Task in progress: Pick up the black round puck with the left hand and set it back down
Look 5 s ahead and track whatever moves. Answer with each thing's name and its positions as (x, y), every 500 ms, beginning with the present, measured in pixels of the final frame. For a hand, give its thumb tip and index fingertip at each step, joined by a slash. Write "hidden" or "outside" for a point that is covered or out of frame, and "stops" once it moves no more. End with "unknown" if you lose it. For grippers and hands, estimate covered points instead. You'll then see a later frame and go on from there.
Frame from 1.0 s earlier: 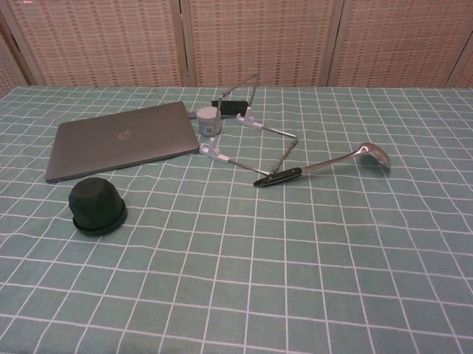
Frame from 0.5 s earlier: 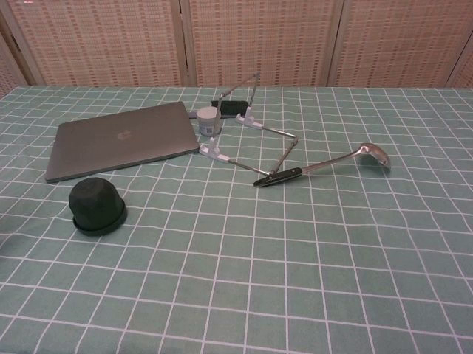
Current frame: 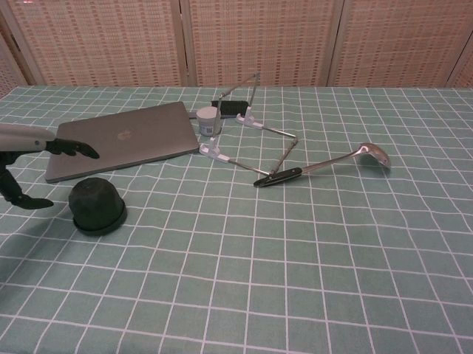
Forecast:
black dice cup: (97, 204) (97, 204) (91, 206) (82, 212) (73, 215) (64, 220) (74, 198) (68, 86) (58, 78) hidden (0, 171)
black round dice tray: (100, 215) (100, 215) (96, 217) (88, 223) (80, 226) (69, 232) (82, 210) (91, 91) (83, 83) hidden (0, 178)
left robot hand: (52, 204)/(98, 157) (87, 221)/(132, 182) (80, 225)/(122, 190) (70, 231)/(113, 200) (61, 233)/(102, 207) (48, 236)/(92, 209) (62, 213)/(101, 186) (67, 94)/(86, 70) (59, 89)/(77, 63) (21, 163)/(30, 130) (0, 188)/(1, 156)

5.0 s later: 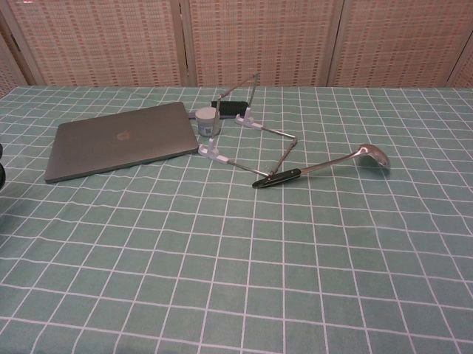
black dice cup: (0, 171) (30, 202) (31, 205) (27, 209) (30, 207) (30, 207) (30, 207) (32, 205) (33, 195) (10, 169) (1, 180)
black round dice tray: (0, 178) (36, 215) (39, 218) (34, 220) (35, 218) (35, 218) (36, 218) (39, 217) (48, 214) stops
left robot hand: (0, 188)/(1, 156) (15, 218)/(58, 191) (18, 222)/(61, 195) (8, 224)/(59, 188) (4, 217)/(57, 180) (0, 208)/(57, 168) (3, 215)/(54, 176) (11, 218)/(53, 186) (13, 206)/(52, 173) (2, 181)/(23, 146) outside

